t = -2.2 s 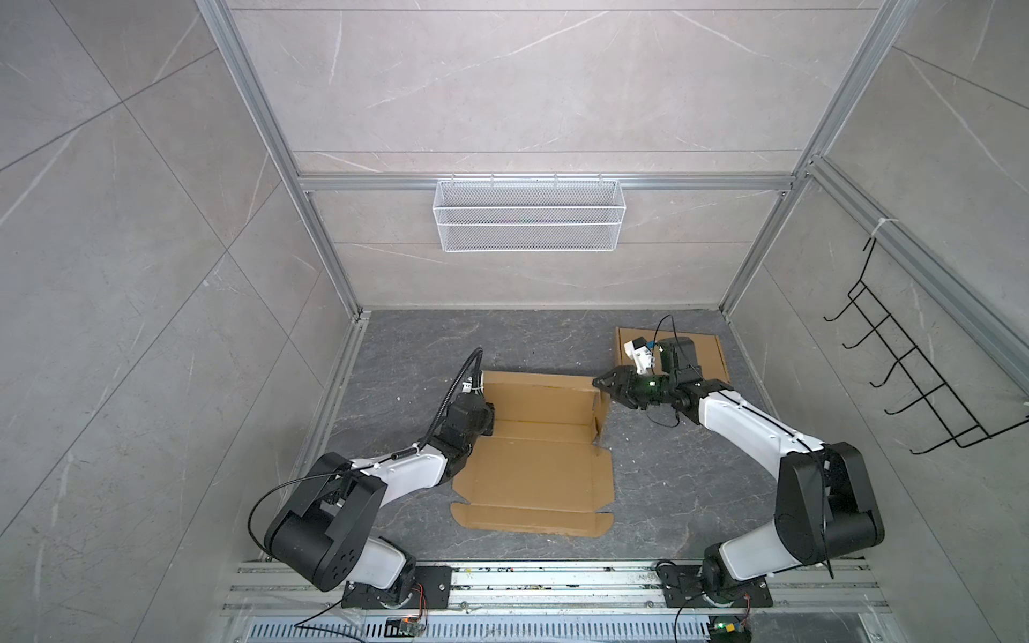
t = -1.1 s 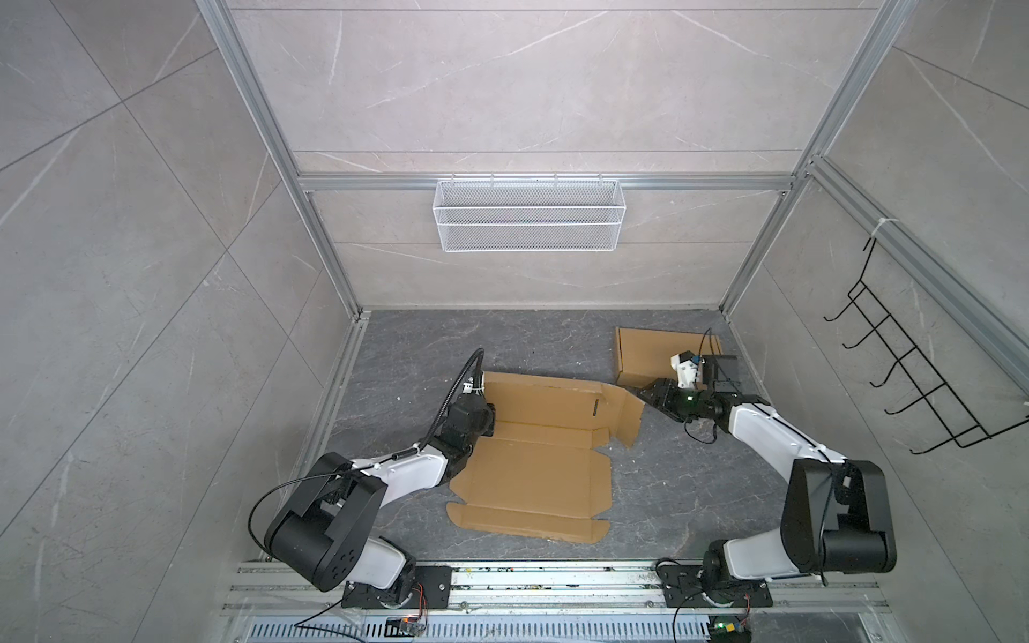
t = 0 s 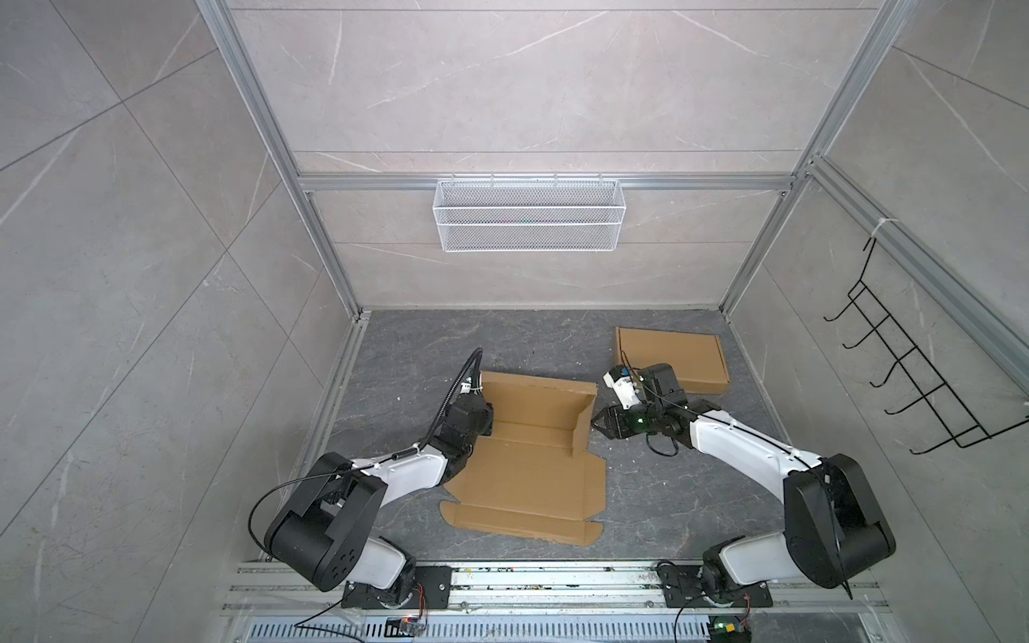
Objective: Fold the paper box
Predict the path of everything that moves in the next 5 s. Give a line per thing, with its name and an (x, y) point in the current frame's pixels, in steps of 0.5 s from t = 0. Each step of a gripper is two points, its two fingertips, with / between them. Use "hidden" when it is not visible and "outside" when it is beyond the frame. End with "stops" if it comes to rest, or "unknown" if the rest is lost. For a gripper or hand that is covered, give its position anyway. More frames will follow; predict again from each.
robot's left gripper: (478, 399)/(479, 399) (478, 399)/(480, 399) (479, 399)/(481, 399) (483, 400)/(485, 400) (484, 404)/(485, 404) (480, 400)/(481, 400) (482, 406)/(484, 407) (481, 417)/(483, 418) (477, 399)/(494, 407) (464, 368)/(487, 376) (409, 359)/(427, 359)
robot's right gripper: (591, 423)/(608, 419) (585, 421)/(602, 414) (583, 406)/(602, 398) (600, 399)/(605, 398) (600, 400)/(613, 398) (591, 401)/(619, 398) (602, 390)/(631, 388) (592, 394)/(616, 391) (572, 406)/(594, 400) (547, 418)/(567, 407) (546, 416)/(558, 411)

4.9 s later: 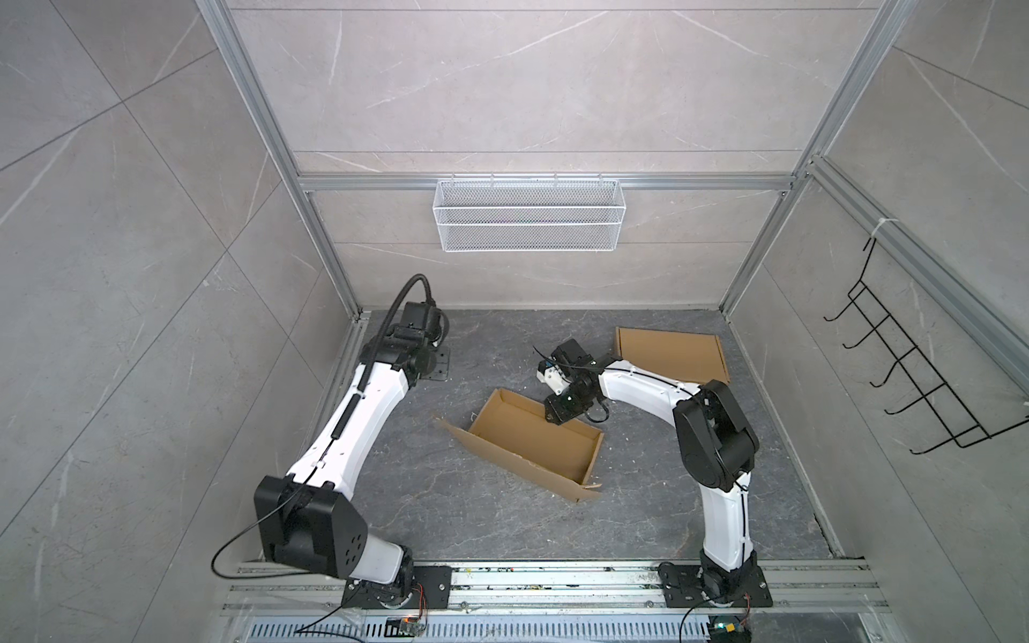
brown cardboard box: (532, 442) (521, 423) (534, 407) (510, 403) (510, 407) (510, 407) (510, 407) (511, 404) (520, 392) (534, 380) (535, 388)
robot's left gripper: (416, 361)/(439, 362) (404, 351)/(418, 349) (407, 360)/(421, 358) (407, 361)/(420, 359) (400, 375)/(414, 371) (416, 424)/(427, 417) (425, 442)/(434, 434) (426, 441)/(436, 433) (423, 427)/(434, 419) (430, 428)/(447, 418) (466, 421)/(478, 416)
robot's right gripper: (547, 420)/(560, 413) (553, 400)/(560, 401) (576, 421)/(587, 425) (552, 452)/(565, 456) (553, 398)/(572, 396) (544, 379)/(565, 370) (543, 383)/(561, 371) (548, 381)/(563, 372) (567, 392)/(575, 390) (590, 422)/(596, 422) (588, 413)/(601, 415)

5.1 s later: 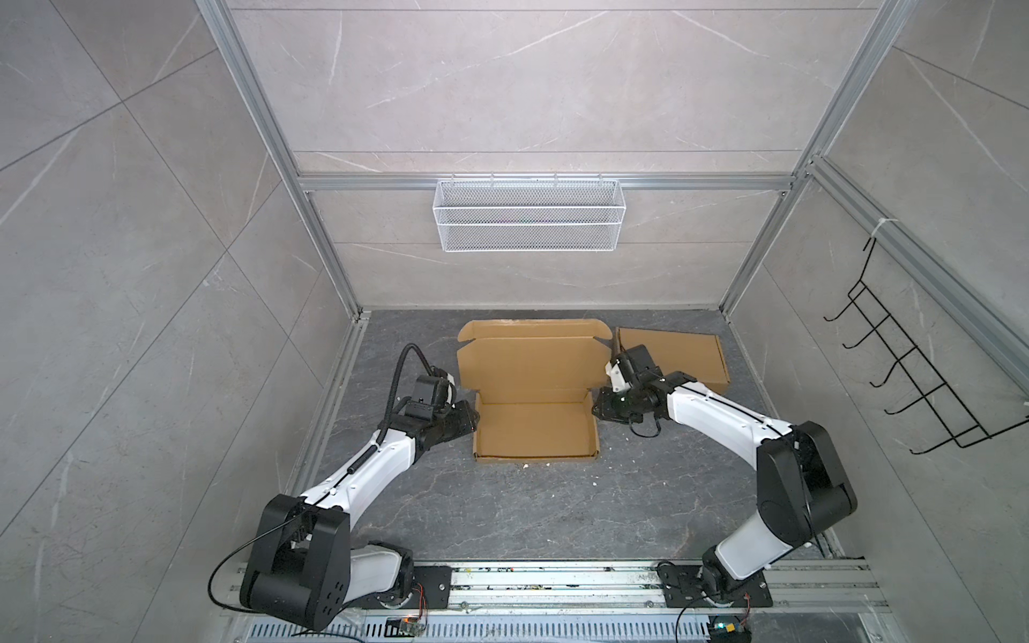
robot's left gripper: (467, 420)/(479, 415) (470, 416)/(480, 413) (471, 416)/(480, 413) (439, 391)/(465, 385) (428, 360)/(455, 357) (441, 353)/(462, 355) (456, 354)/(471, 357) (467, 351)/(478, 354) (469, 355)/(477, 357) stops
robot's right gripper: (592, 411)/(604, 413) (592, 415)/(599, 417) (591, 420)/(599, 422) (606, 379)/(643, 380) (608, 354)/(639, 347) (597, 355)/(619, 343) (593, 359)/(610, 348) (593, 359)/(605, 352) (592, 361)/(598, 357) (593, 362)/(596, 361) (589, 361)/(590, 360)

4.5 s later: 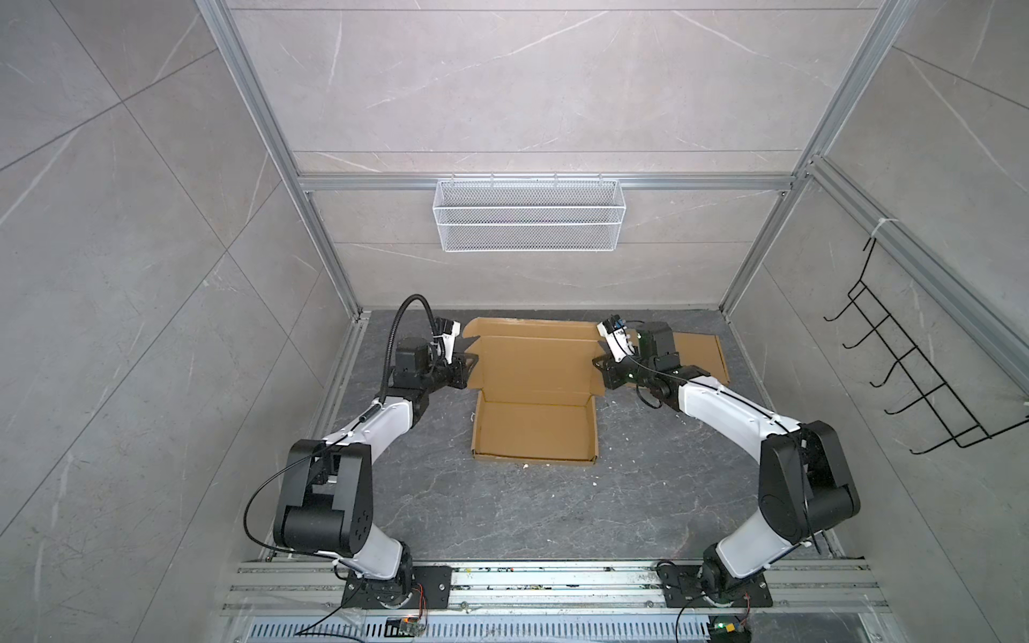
robot's left gripper: (474, 355)/(480, 357) (476, 357)/(481, 358) (478, 356)/(478, 356) (478, 352)/(478, 352) (479, 361)/(480, 361) (480, 364)/(480, 364) (480, 372)/(480, 372) (481, 363)/(482, 363) (481, 367)/(481, 367) (483, 373)/(484, 373) (484, 380)/(484, 380)

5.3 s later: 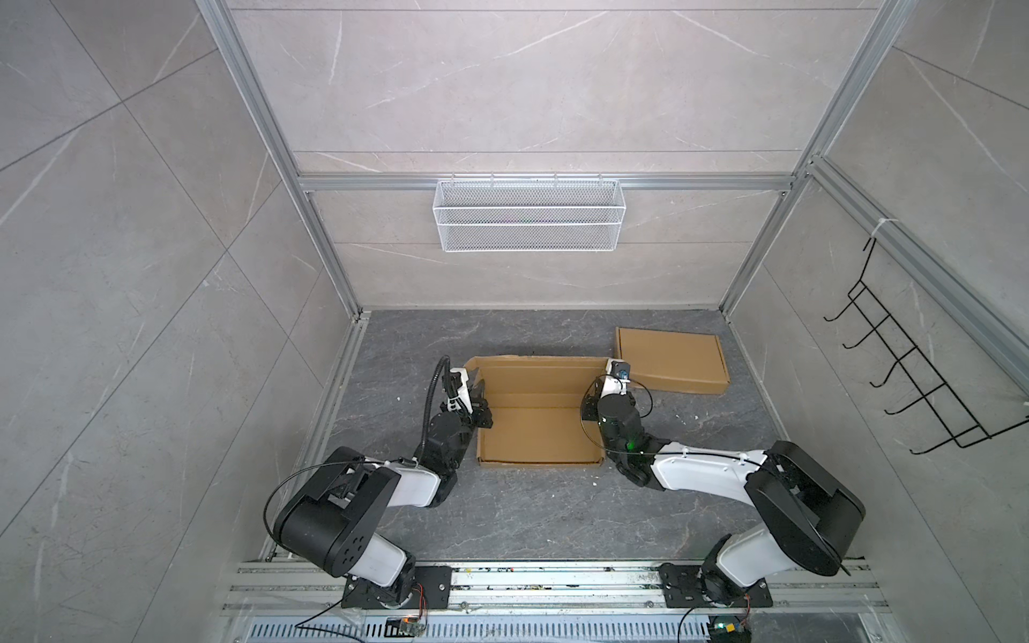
brown cardboard box: (540, 410) (540, 413) (540, 416) (542, 419) (547, 423) stops
robot's left gripper: (484, 382)/(484, 382) (485, 384)/(486, 384) (486, 387)/(486, 387) (487, 395)/(487, 395) (491, 398)/(491, 398) (494, 399)/(495, 399) (496, 398)/(496, 398) (496, 398)/(496, 398) (496, 398)/(496, 398) (496, 398)/(497, 399) (481, 415)/(492, 418)
robot's right gripper: (597, 380)/(598, 380) (598, 384)/(599, 384) (598, 388)/(600, 389) (599, 393)/(602, 393) (591, 410)/(608, 409) (599, 415)/(620, 412) (607, 420)/(627, 406) (565, 399)/(579, 376) (558, 403)/(564, 388) (560, 399)/(561, 395) (557, 407)/(558, 405)

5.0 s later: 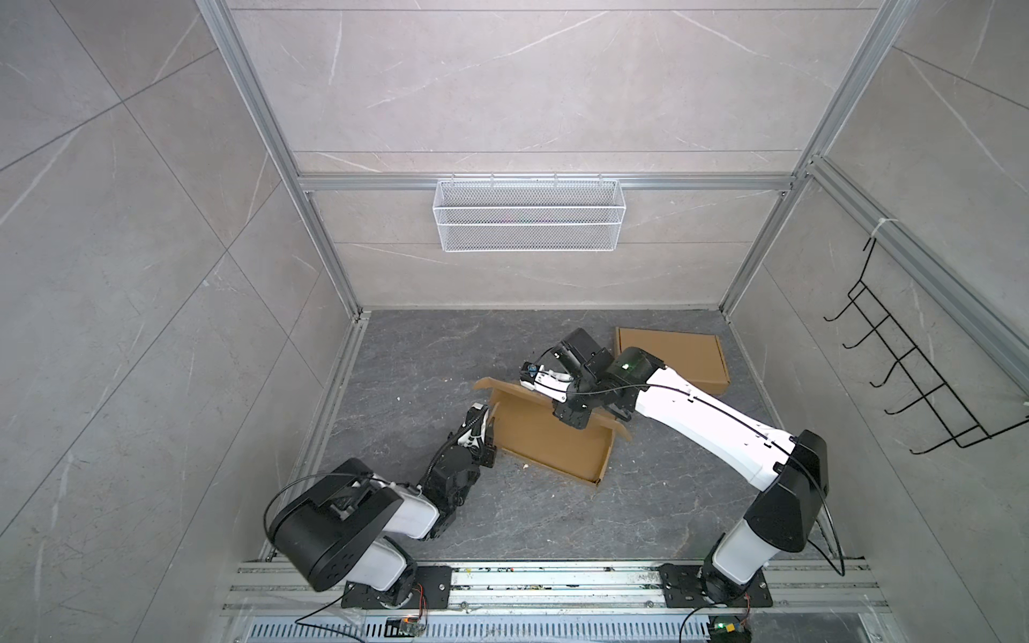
robot's left gripper: (481, 415)/(492, 418) (445, 400)/(461, 400) (442, 368)/(464, 365) (479, 393)/(498, 390) (489, 397)/(505, 394) (492, 403)/(506, 401) (497, 414)/(504, 413) (498, 424)/(504, 423) (484, 417)/(499, 414) (487, 427)/(496, 425) (487, 426)/(496, 424)
robot's right gripper: (557, 407)/(558, 405) (556, 416)/(557, 414) (548, 443)/(549, 439) (542, 457)/(548, 436) (558, 419)/(576, 408) (589, 431)/(612, 441) (592, 436)/(609, 443) (594, 440)/(613, 446) (603, 435)/(629, 441) (596, 444)/(614, 449) (593, 441)/(611, 447)

